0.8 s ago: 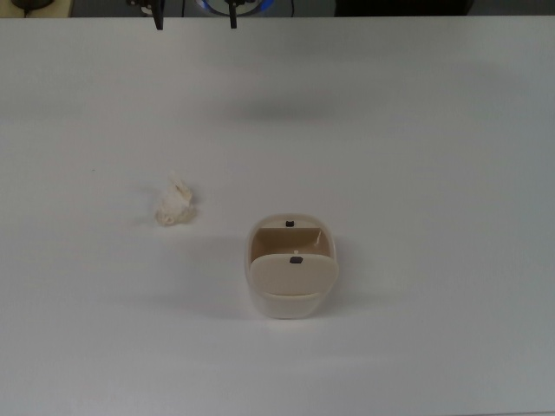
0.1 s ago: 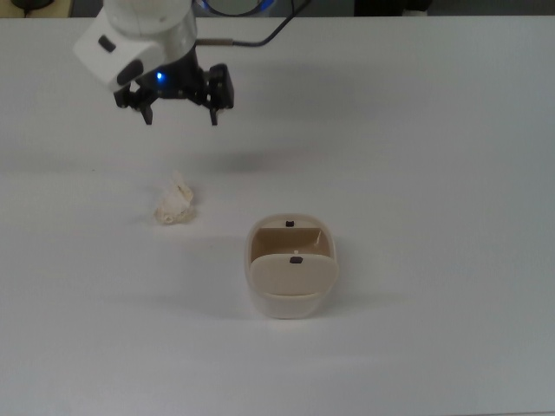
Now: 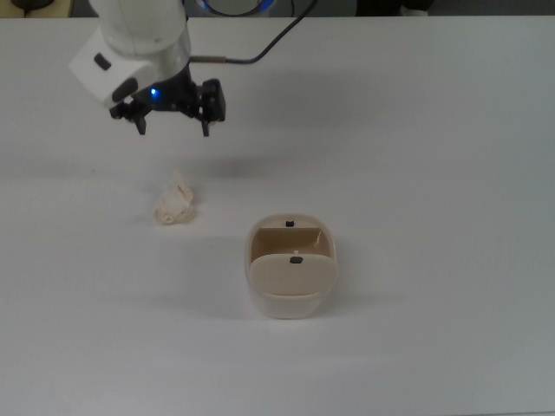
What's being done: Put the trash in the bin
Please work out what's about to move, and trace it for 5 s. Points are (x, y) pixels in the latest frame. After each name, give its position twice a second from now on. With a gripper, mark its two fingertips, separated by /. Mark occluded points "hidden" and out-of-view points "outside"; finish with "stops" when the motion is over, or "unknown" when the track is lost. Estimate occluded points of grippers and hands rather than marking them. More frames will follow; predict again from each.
crumpled white tissue: (175, 203) (175, 203) (177, 201) (175, 198) (177, 197) (212, 204) (286, 243) hidden hidden hidden hidden
gripper: (148, 129)/(207, 130) (144, 169)/(194, 170) (176, 185)/(202, 183) (188, 186)/(189, 186) (185, 186)/(186, 186) (227, 182)/(228, 182) (286, 203)/(294, 202) (254, 198)/(299, 193) (215, 101)/(274, 99) (180, 12)/(247, 13) (159, 13)/(227, 16)

